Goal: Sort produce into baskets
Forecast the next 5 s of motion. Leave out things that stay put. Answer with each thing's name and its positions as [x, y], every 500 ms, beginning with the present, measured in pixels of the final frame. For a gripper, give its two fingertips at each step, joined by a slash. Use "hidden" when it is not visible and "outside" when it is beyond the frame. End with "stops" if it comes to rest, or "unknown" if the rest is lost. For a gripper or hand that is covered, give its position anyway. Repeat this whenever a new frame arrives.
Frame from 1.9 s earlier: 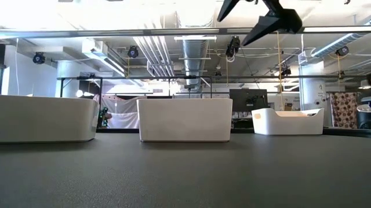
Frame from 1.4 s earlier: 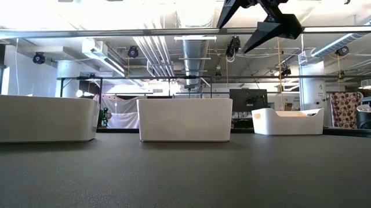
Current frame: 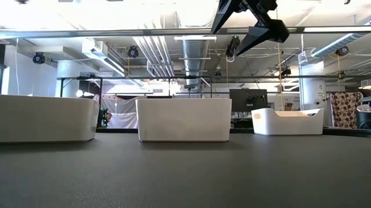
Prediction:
plump dark purple eggplant: hidden hidden hidden hidden hidden hidden hidden hidden hidden [345, 137] [352, 134]
left gripper: outside [64, 85]/[75, 85] [73, 86]/[86, 83] [94, 56]/[106, 49] [93, 58]/[104, 51] [92, 59]/[103, 52] [91, 53]/[101, 42] [89, 48]/[99, 33] [90, 44]/[98, 29] [91, 41]/[99, 28] [93, 40]/[100, 29]
right gripper: [212, 34]/[235, 56] [235, 40]/[257, 60] [272, 47]/[294, 65] outside outside outside outside [314, 83]/[329, 90] [322, 100]/[335, 105] [336, 128]/[345, 130] [349, 140]/[356, 141]

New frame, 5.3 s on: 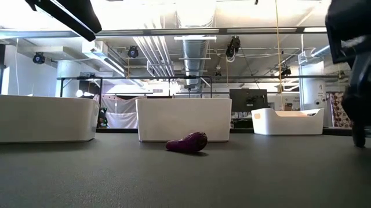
plump dark purple eggplant: [359, 138] [358, 137] [348, 130] [157, 107] [154, 136] [153, 147] [154, 147] [174, 147] [125, 111] [76, 75] hidden
left gripper: [93, 40]/[100, 31] [92, 39]/[99, 30] [94, 38]/[103, 28] [56, 40]/[56, 28] [102, 72]/[100, 51] [118, 131]/[139, 125] [135, 157]/[148, 147] [161, 160]/[170, 150] [113, 119]/[120, 112] [65, 77]/[71, 74] [46, 106]/[56, 105]
right gripper: [356, 143]/[363, 144] [355, 139]/[362, 140] [355, 128]/[363, 132] [162, 107]/[167, 112] [183, 82]/[189, 87] [229, 64]/[238, 72] [271, 62]/[283, 58] outside outside [276, 25]/[282, 34] [273, 23]/[280, 33]

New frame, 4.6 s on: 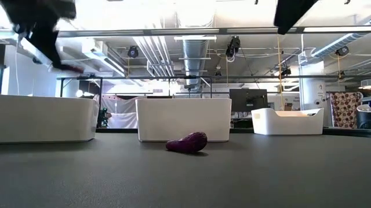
tapered purple eggplant: [188, 143] [188, 143] [188, 143] [188, 143] [193, 141] [151, 117] [89, 86] hidden hidden hidden hidden
left gripper: [56, 69]/[61, 66] [60, 95]/[68, 91] [125, 40]/[128, 21] [165, 121]/[168, 110] [181, 150]/[185, 145] [138, 120]/[142, 116] [77, 86]/[81, 84] [66, 95]/[72, 94] [54, 105]/[63, 104] [75, 64]/[79, 59] [95, 23]/[96, 13]
right gripper: [276, 25]/[282, 34] [272, 19]/[279, 31] [270, 3]/[276, 20] [284, 13]/[288, 17] [285, 16]/[289, 19] [268, 18]/[273, 25] [248, 17]/[254, 30] [236, 14]/[241, 28] [224, 11]/[227, 25] outside outside

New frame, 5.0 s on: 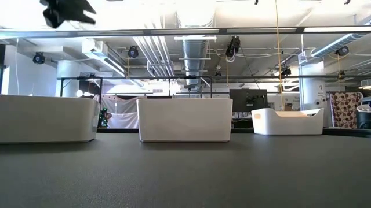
left gripper: [95, 23]/[96, 13] [83, 14]/[84, 5] [84, 14]/[81, 6] [88, 36]/[88, 31] [87, 40]/[86, 35] [87, 43]/[85, 39] stops
right gripper: outside [279, 12]/[286, 10] [285, 21]/[301, 3] [289, 40]/[301, 20] [288, 52]/[299, 35] [288, 62]/[298, 47] stops

